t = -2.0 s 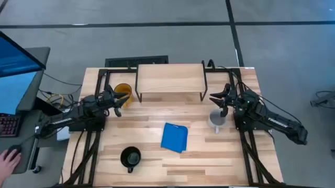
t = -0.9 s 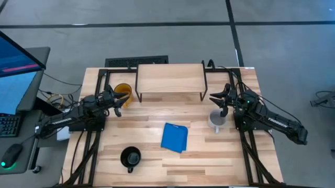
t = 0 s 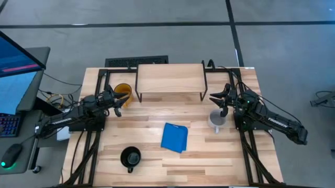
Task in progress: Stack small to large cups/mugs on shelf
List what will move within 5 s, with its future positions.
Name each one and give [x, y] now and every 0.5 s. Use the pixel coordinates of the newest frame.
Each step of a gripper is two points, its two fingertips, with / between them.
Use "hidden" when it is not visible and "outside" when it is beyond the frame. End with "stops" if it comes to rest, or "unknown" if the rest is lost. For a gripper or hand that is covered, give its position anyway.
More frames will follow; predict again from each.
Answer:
robot's right gripper: [209, 98]/[210, 94] [209, 98]/[210, 94] [209, 98]/[210, 94] [209, 98]/[210, 94] [209, 98]/[210, 94] [209, 98]/[210, 95] [209, 98]/[210, 94] [211, 93]/[212, 89] [212, 92]/[213, 89] [212, 92]/[213, 89] [221, 85]/[222, 81]

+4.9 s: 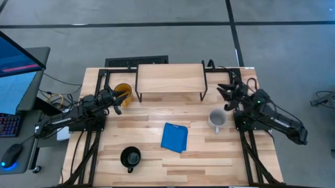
robot's left gripper: [127, 91]/[128, 94] [126, 90]/[128, 93] [121, 85]/[123, 88] [115, 84]/[116, 88] [115, 86]/[117, 89] [115, 86]/[117, 89] [115, 86]/[117, 89] [115, 86]/[117, 89] [116, 87]/[117, 90] stops
robot's right gripper: [217, 88]/[218, 84] [218, 79]/[219, 75] [208, 80]/[210, 76] [207, 78]/[208, 74] [207, 80]/[207, 76] [205, 85]/[204, 80] [205, 85]/[204, 81] stops

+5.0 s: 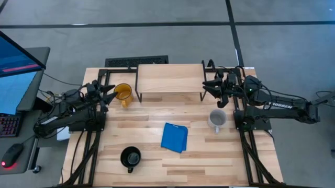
robot's left gripper: [115, 86]/[118, 92] [118, 87]/[121, 93] [115, 84]/[120, 91] [113, 80]/[117, 87] [114, 78]/[119, 83] [114, 94]/[120, 95] [114, 97]/[120, 97] [118, 104]/[125, 104] stops

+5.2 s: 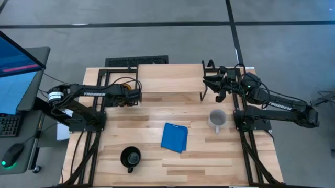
yellow mug: [124, 95] [124, 95] [122, 91] [121, 85] [120, 79] [126, 67] [139, 63] [148, 65] [149, 68] stops
robot's left gripper: [120, 103]/[127, 103] [122, 103]/[125, 102] [120, 102]/[122, 102] [120, 97]/[123, 97] [116, 89]/[119, 90] [118, 80]/[121, 80] [134, 73]/[137, 73] [146, 76]/[149, 76] [146, 79]/[149, 80] stops

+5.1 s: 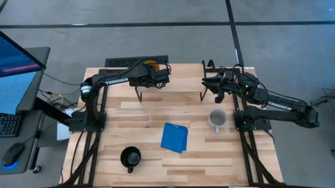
robot's left gripper: [147, 81]/[150, 81] [147, 83]/[152, 84] [148, 83]/[154, 84] [146, 84]/[152, 84] [145, 83]/[151, 84] [147, 76]/[153, 77] [143, 68]/[150, 70] [135, 80]/[140, 82] [126, 87]/[128, 88] [123, 90]/[123, 90] [123, 91]/[123, 91]
robot's right gripper: [202, 83]/[202, 79] [202, 83]/[202, 79] [202, 83]/[202, 79] [202, 83]/[202, 79] [202, 83]/[202, 79] [202, 83]/[202, 79] [202, 83]/[202, 79] [201, 85]/[201, 81] [201, 94]/[200, 90] [203, 96]/[204, 94] [204, 115]/[207, 113]

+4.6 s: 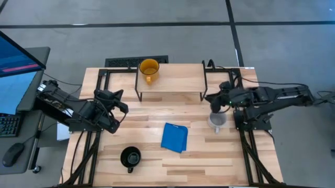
robot's left gripper: [123, 90]/[123, 90] [123, 91]/[123, 91] [123, 92]/[123, 92] [124, 94]/[124, 94] [119, 96]/[119, 96] [116, 97]/[116, 97] [116, 98]/[116, 98] [116, 99]/[116, 99] stops
robot's right gripper: [204, 98]/[207, 96] [206, 118]/[209, 116] [216, 132]/[221, 130] [209, 141]/[213, 139] [210, 137]/[214, 136] [209, 133]/[214, 133] [214, 134]/[219, 135] [218, 131]/[223, 132] [219, 128]/[224, 128] [220, 122]/[224, 122] [215, 128]/[219, 128]

